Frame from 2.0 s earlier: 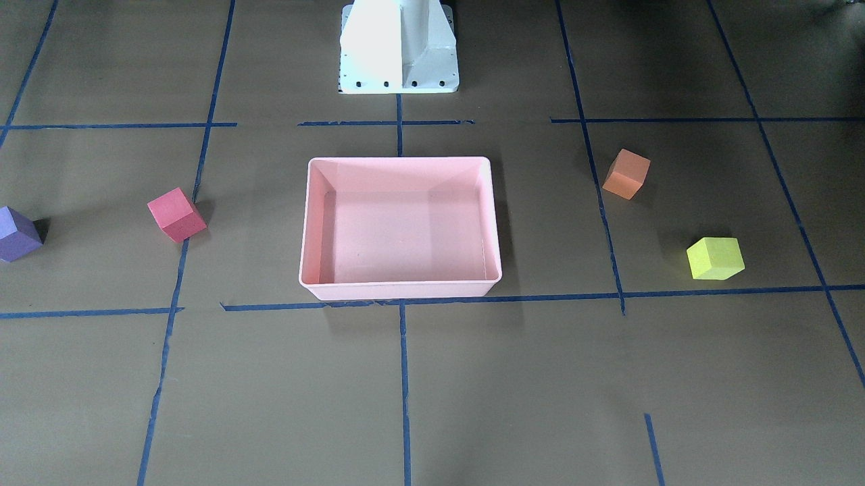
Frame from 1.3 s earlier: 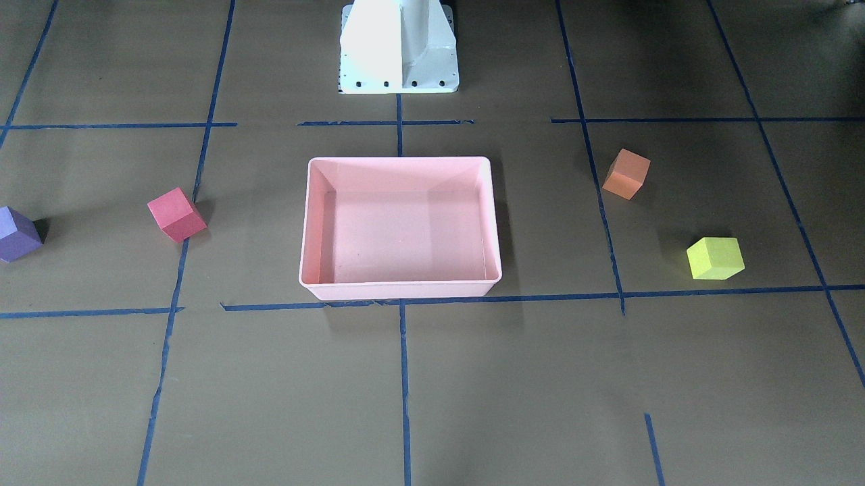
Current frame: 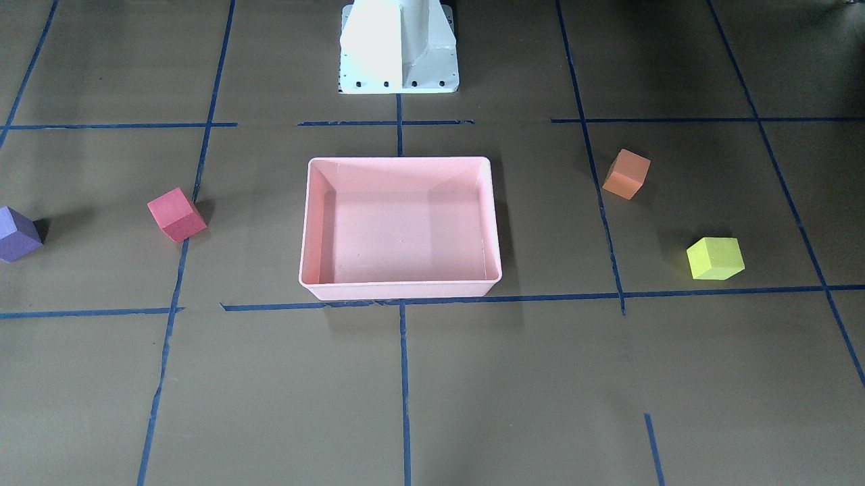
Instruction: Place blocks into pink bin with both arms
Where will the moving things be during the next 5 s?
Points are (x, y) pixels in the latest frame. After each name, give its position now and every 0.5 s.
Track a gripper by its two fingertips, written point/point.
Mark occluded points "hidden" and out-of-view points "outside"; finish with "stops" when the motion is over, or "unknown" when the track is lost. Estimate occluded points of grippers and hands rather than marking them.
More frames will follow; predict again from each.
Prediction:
purple block: (16, 235) (16, 235) (17, 235) (18, 236) (19, 236) (45, 222) (85, 201) (219, 179) (305, 189) (348, 203) (365, 220)
robot's left gripper: outside outside/(863, 126) outside/(862, 126) outside/(863, 126) outside/(863, 126) outside/(863, 126) outside/(851, 135) (824, 184)/(777, 170) (724, 199)/(680, 182) (663, 197)/(620, 179) (651, 188)/(608, 172)
robot's right gripper: outside (3, 190)/outside (22, 206)/outside (35, 219)/outside (36, 225)/outside (40, 224)/(7, 238) (100, 194)/(66, 210) (241, 171)/(209, 185) (340, 181)/(308, 187) (361, 202)/(329, 204) (381, 178)/(330, 185)

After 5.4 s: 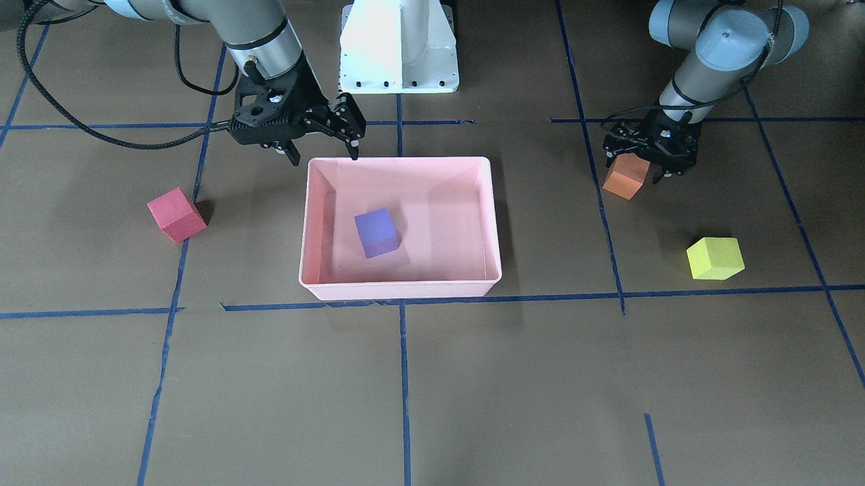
red block: (177, 215) (177, 215) (177, 215) (177, 215) (177, 215) (177, 215) (177, 215) (179, 216) (181, 216) (184, 213) (223, 202)
orange block: (626, 174) (622, 174) (619, 174) (544, 170) (468, 165) (437, 178) (430, 200) (429, 213) (428, 221) stops
robot's left gripper: (650, 183)/(607, 167) (640, 179)/(599, 164) (629, 181)/(602, 171) (577, 166)/(552, 157) (476, 158)/(449, 152) (439, 192)/(410, 189) (440, 203)/(412, 202) (443, 203)/(408, 202) (448, 186)/(398, 181) (488, 175)/(437, 169) (578, 186)/(526, 177)
robot's right gripper: (354, 158)/(300, 163) (297, 160)/(242, 164) (225, 176)/(169, 183) (192, 189)/(135, 198) (184, 196)/(128, 209) (182, 199)/(129, 219) (193, 200)/(144, 222) (194, 200)/(147, 223) (196, 204)/(150, 227) (194, 207)/(164, 222) (211, 185)/(178, 200)

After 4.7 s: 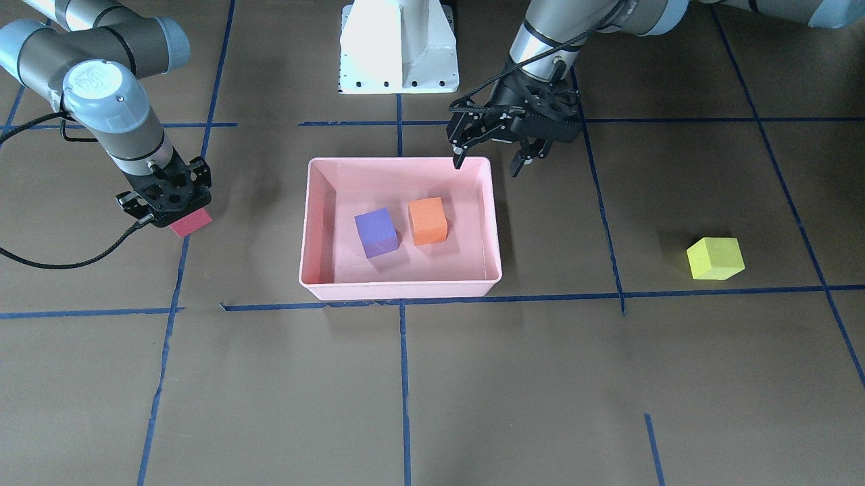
red block: (185, 212) (249, 196) (304, 186) (343, 188) (365, 196) (373, 204) stops
yellow block: (715, 258) (715, 258) (715, 258) (715, 258) (715, 258) (715, 258) (715, 258) (672, 253) (602, 246) (533, 239) (462, 199)
robot's left gripper: (510, 177)/(458, 169) (628, 195)/(575, 184) (720, 211)/(664, 199) (760, 228)/(704, 217) (770, 248)/(717, 239) (767, 256)/(718, 253) (750, 260)/(704, 258) (719, 258)/(677, 255) (685, 259)/(658, 255) (543, 242)/(516, 239) (455, 202)/(428, 198)
robot's right gripper: (197, 201)/(166, 216) (241, 179)/(206, 192) (334, 174)/(300, 182) (364, 169)/(332, 177) (372, 160)/(322, 172) (348, 149)/(296, 162) (344, 144)/(292, 157) (321, 135)/(268, 148) (298, 132)/(245, 145) (262, 140)/(208, 150) (256, 143)/(202, 151)

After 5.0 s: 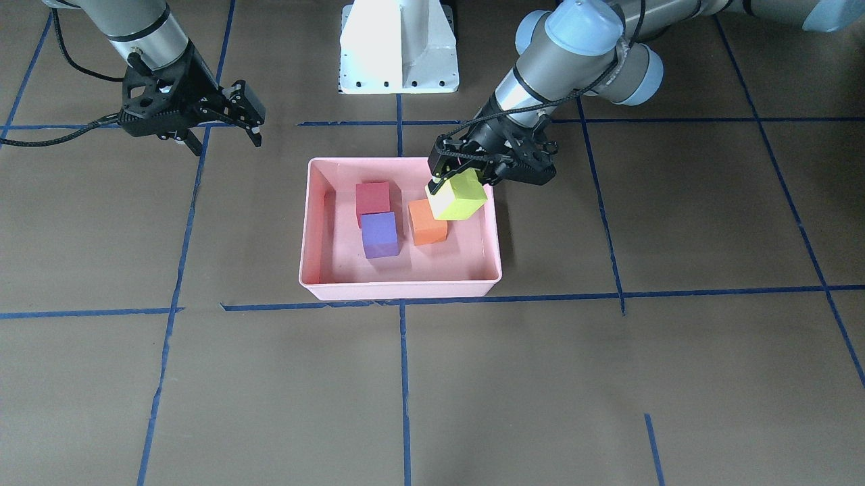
robot's left gripper: (456, 200)/(429, 195) (464, 179)/(436, 174) (477, 172)/(435, 164) (563, 178)/(519, 170) (712, 183)/(662, 173) (863, 146)/(804, 136) outside outside/(864, 118) stops
robot's right gripper: (257, 143)/(202, 151) (257, 143)/(203, 151) (250, 145)/(195, 153) (162, 153)/(103, 162) (31, 145)/outside outside outside outside stops

